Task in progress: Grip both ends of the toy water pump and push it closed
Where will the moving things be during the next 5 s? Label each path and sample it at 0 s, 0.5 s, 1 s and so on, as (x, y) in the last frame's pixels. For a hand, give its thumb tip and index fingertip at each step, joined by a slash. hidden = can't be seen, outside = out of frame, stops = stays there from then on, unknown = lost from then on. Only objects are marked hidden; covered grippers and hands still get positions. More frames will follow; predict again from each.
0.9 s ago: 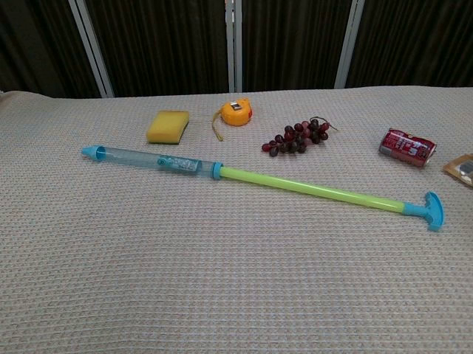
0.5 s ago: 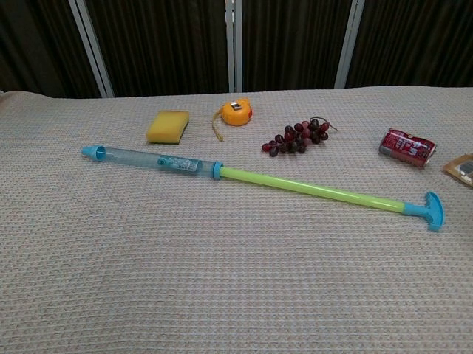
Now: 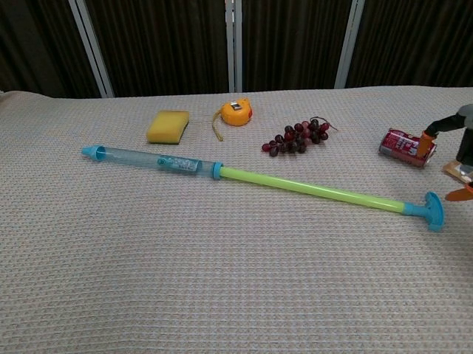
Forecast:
blue and green toy water pump: (262, 180) (262, 180) (262, 180) (262, 180) (262, 180) (259, 181) (263, 180) (266, 178) (270, 178) (271, 171) (259, 161)
left robot hand: outside outside outside outside outside (29, 170)/(61, 117) (77, 174)/(97, 141) (108, 177)/(121, 154) (118, 177)/(128, 159) (121, 169)/(128, 155) (133, 161)/(140, 147)
right robot hand: (446, 198)/(420, 155) (411, 209)/(398, 186) (409, 214)/(399, 195) (408, 216)/(401, 201) (409, 215)/(403, 200) (409, 207)/(403, 193) (413, 203)/(407, 190) (418, 198)/(412, 185) (423, 194)/(417, 181) (424, 189)/(417, 175) (390, 179)/(384, 165)

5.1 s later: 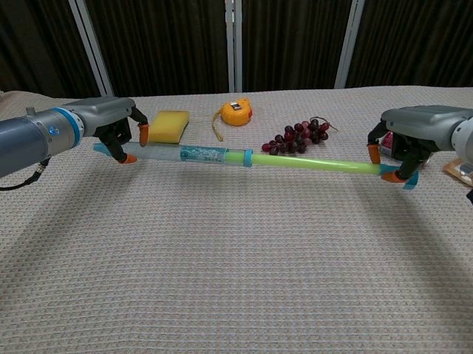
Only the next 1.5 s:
blue and green toy water pump: (256, 159) (248, 159) (250, 159) (255, 180)
left robot hand: (136, 159)/(143, 145) (163, 165)/(170, 150) (172, 168)/(178, 153) (137, 144)/(157, 100)
right robot hand: (382, 177)/(376, 163) (340, 170)/(336, 157) (332, 169)/(326, 154) (385, 173)/(356, 112)

